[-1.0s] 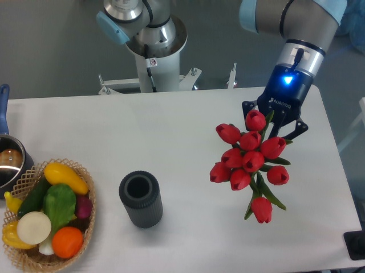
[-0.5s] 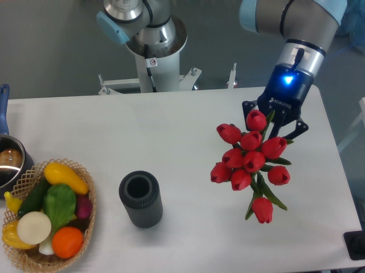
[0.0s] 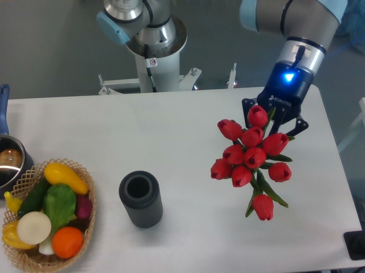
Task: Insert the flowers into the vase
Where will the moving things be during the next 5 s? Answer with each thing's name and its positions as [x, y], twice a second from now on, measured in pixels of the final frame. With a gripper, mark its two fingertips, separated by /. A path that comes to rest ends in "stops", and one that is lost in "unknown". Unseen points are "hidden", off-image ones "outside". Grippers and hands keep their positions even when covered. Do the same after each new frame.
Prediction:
red tulip bouquet: [253, 158] [244, 152] [205, 147] [167, 142] [128, 136] [128, 140] [131, 142] [133, 146] [136, 154] [139, 162] [143, 171]
gripper: [260, 158]/[250, 154] [252, 157]/[243, 152] [207, 158]/[198, 152] [160, 166]/[153, 158] [137, 161]/[131, 152] [134, 166]/[128, 157] [135, 166]/[130, 158] [135, 167]/[130, 159] [137, 171]/[132, 163] [142, 178]/[137, 170] [147, 187]/[141, 179]

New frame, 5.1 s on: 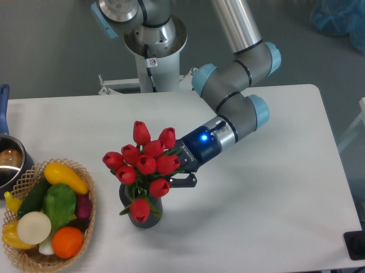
red tulip bouquet: [144, 172] [146, 174] [142, 176] [137, 178] [133, 181] [133, 188] [134, 193] stops
gripper: [147, 187]/[141, 179] [150, 188]/[144, 181] [147, 189]/[142, 181] [143, 191]/[137, 183] [139, 194]/[134, 186] [146, 202]/[133, 181] [152, 203]/[134, 176] [175, 204]/[153, 176] [219, 194]/[190, 169] [269, 163]/[237, 146] [317, 107]/[279, 101]

